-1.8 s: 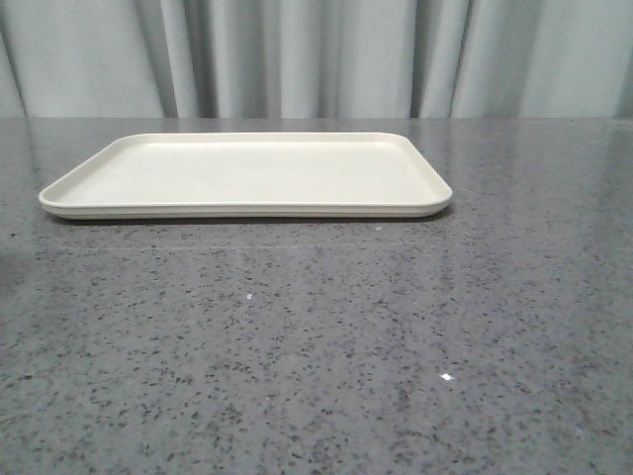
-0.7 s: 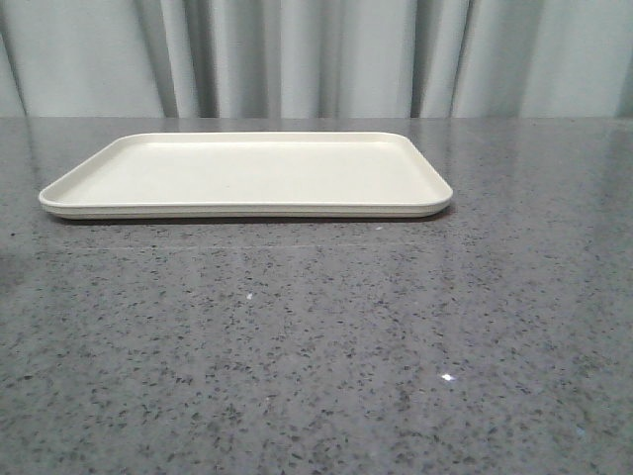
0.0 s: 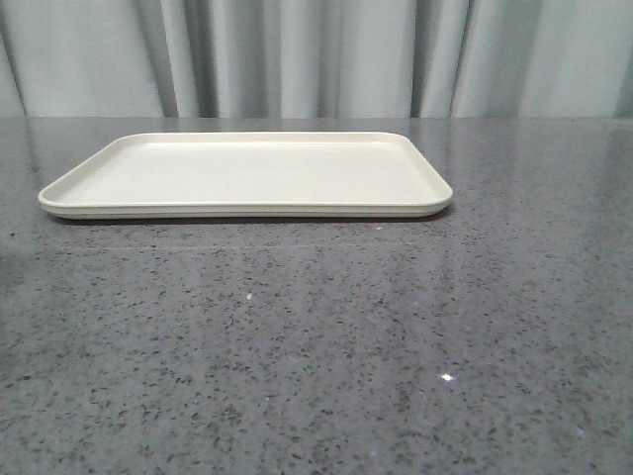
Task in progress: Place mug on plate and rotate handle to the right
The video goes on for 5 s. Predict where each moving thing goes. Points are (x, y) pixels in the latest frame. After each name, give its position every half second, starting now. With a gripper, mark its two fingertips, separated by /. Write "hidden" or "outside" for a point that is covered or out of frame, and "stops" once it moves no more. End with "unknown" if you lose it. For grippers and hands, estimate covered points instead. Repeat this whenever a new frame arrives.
white smiley mug with black handle: hidden hidden hidden hidden hidden hidden hidden (97, 32) (207, 74) (223, 92) (239, 109)
left gripper: outside outside outside outside outside outside outside outside (141, 62)/(154, 55) (160, 77)/(173, 71) (179, 93)/(192, 87)

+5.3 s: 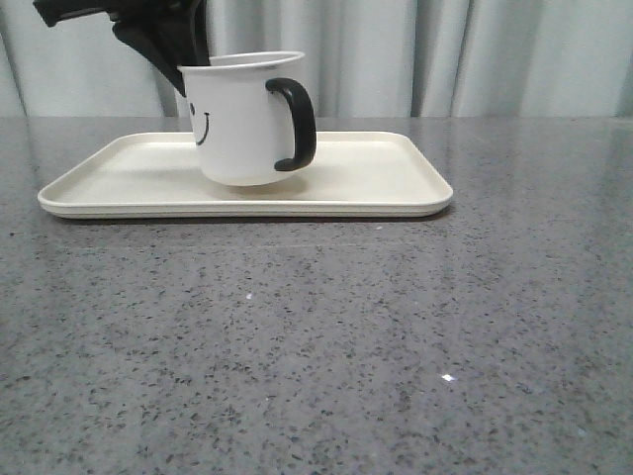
white smiley mug with black handle: (248, 120) (260, 137) (266, 137) stops
left gripper: (191, 102)/(204, 97) (202, 118)/(216, 114) (205, 112)/(228, 107) (192, 94)/(247, 86) outside outside outside outside outside outside outside

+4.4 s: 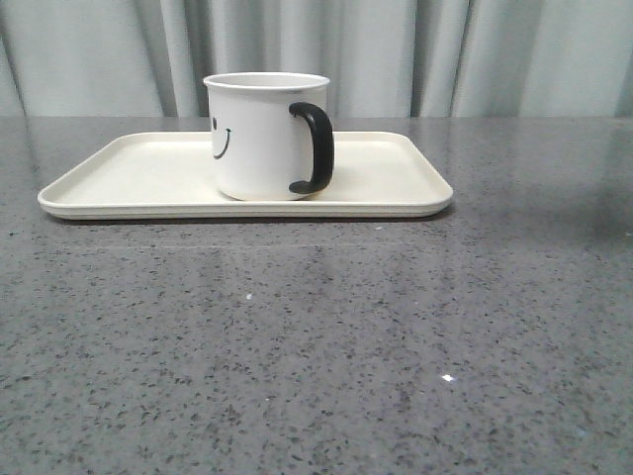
white smiley mug with black handle: (269, 137) (269, 137) (269, 137) (270, 116) (271, 87) (269, 90) (267, 93) (267, 98) (270, 108) (268, 117) (263, 122)
right gripper: outside outside (283, 87)/(346, 94) (301, 85)/(329, 90) (298, 57)/(318, 59) (283, 58)/(301, 59) (269, 59)/(285, 59) (261, 62)/(275, 62) (261, 73)/(276, 73) (256, 82)/(271, 81) (250, 88)/(265, 87)

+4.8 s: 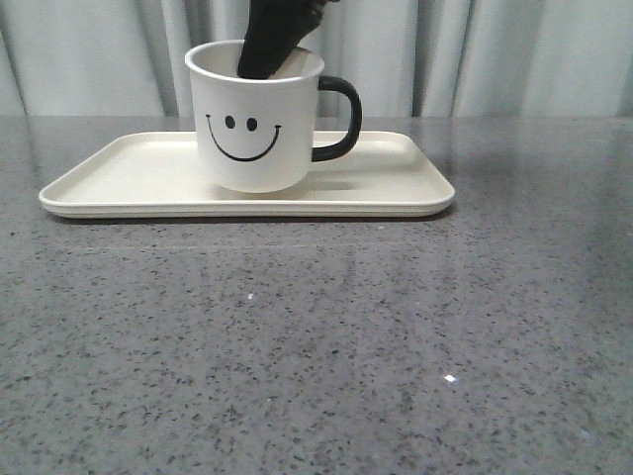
white smiley mug with black handle: (262, 117) (263, 131) (263, 134) (257, 136) (252, 138) stops
right gripper: (249, 81)/(265, 80) (250, 98)/(266, 96) (249, 98)/(267, 96) outside outside outside outside outside outside outside outside

